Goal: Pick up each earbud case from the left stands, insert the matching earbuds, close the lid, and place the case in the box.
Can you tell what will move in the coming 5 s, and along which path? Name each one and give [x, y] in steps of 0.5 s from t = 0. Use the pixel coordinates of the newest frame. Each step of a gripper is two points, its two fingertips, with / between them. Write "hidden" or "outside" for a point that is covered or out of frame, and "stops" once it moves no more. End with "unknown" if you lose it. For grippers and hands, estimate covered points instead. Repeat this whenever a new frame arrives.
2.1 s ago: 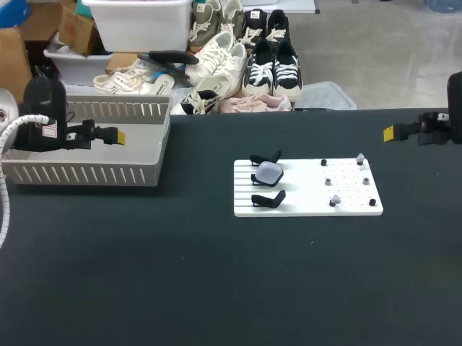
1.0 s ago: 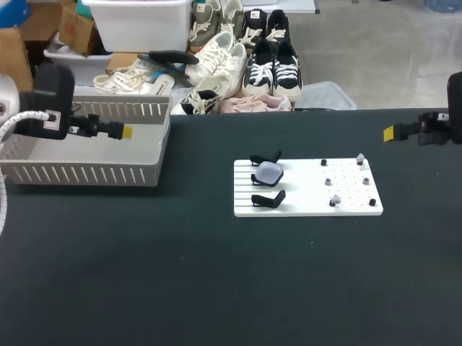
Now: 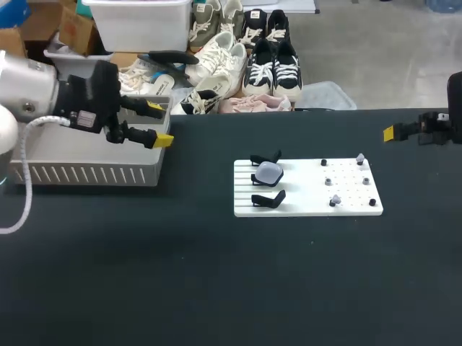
robot's left gripper: [163, 115]/[171, 141] [196, 125]/[199, 151] [217, 135]/[219, 163] [231, 141]/[232, 168] [241, 150]/[241, 174] [249, 157]/[248, 185] [258, 159]/[258, 183] [262, 162]/[262, 180] [264, 164]/[264, 181] [265, 165]/[265, 180] [266, 170]/[266, 178]

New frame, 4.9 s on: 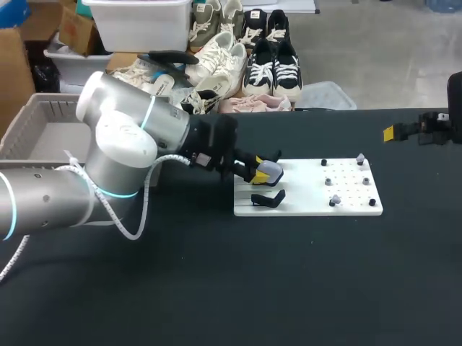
lavender earbud case: [269, 172] [268, 158] [269, 142] [266, 147] [267, 151] [275, 155] [281, 158] [277, 161] [277, 163] stops
robot's left gripper: [266, 170]/[266, 178] [266, 156]/[266, 164] [269, 142]/[269, 151] [263, 148]/[263, 158] [262, 148]/[263, 158] [273, 150]/[273, 161] [280, 155]/[280, 165] [275, 158]/[275, 168] [276, 162]/[276, 172] stops
robot's right gripper: [387, 137]/[419, 139] [387, 137]/[419, 139] [387, 137]/[419, 139] [387, 137]/[419, 139] [387, 137]/[419, 139] [385, 139]/[417, 139] [363, 160]/[393, 149] [339, 173]/[369, 157] [329, 178]/[359, 161] [311, 176]/[341, 156] [298, 173]/[328, 153]

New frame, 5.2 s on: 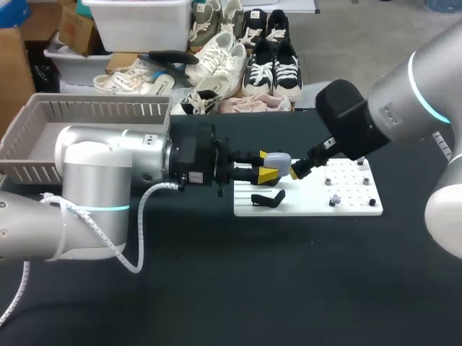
robot's right gripper: [293, 173]/[324, 152] [287, 171]/[318, 150] [284, 170]/[315, 150] [283, 169]/[314, 149] [282, 163]/[314, 144] [284, 142]/[316, 122] [336, 140]/[374, 116] [355, 146]/[392, 123] [353, 154]/[385, 135] [355, 161]/[376, 148] [350, 160]/[377, 148]

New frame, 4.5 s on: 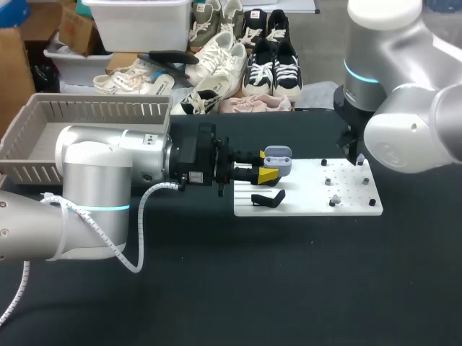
lavender earbud: [360, 158] [360, 158] [360, 158] [360, 158] hidden hidden hidden hidden hidden hidden [368, 168]
robot's right gripper: [355, 161]/[376, 148] [350, 160]/[377, 148] [356, 161]/[374, 155] [354, 164]/[370, 157] [356, 164]/[370, 158] [358, 164]/[370, 159] [361, 163]/[367, 160] [361, 160]/[367, 158] [365, 159]/[371, 156] [365, 163]/[372, 160] [366, 170]/[374, 169]

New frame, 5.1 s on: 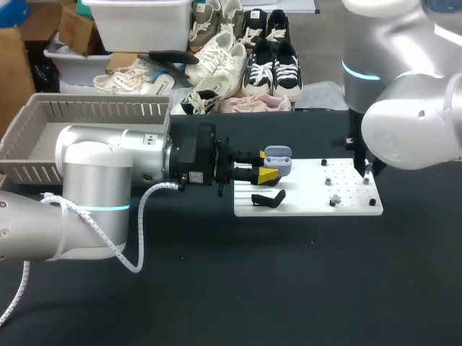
lavender earbud: [368, 168] [367, 172] [367, 169] [342, 158] [317, 147] [302, 140] [298, 139] [288, 141] [275, 147] [277, 152] [278, 154]
robot's right gripper: [366, 173]/[374, 172] [365, 177]/[372, 178] [365, 174]/[372, 176] [351, 142]/[359, 143] [317, 141]/[326, 142] [297, 143]/[306, 143] [297, 144]/[306, 145] [282, 145]/[290, 147] [275, 153]/[283, 155] [277, 155]/[284, 157] [278, 158]/[285, 160]

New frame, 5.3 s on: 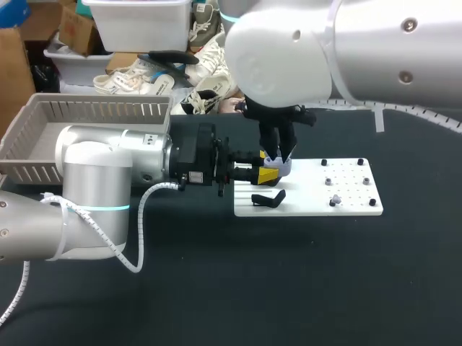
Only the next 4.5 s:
robot's right gripper: [278, 159]/[286, 160] [280, 159]/[287, 161] [282, 161]/[289, 163] [279, 161]/[289, 164] [276, 151]/[291, 155] [303, 144]/[325, 149] [334, 165]/[365, 172] [335, 182]/[363, 192] [333, 193]/[353, 200] [332, 197]/[350, 204]

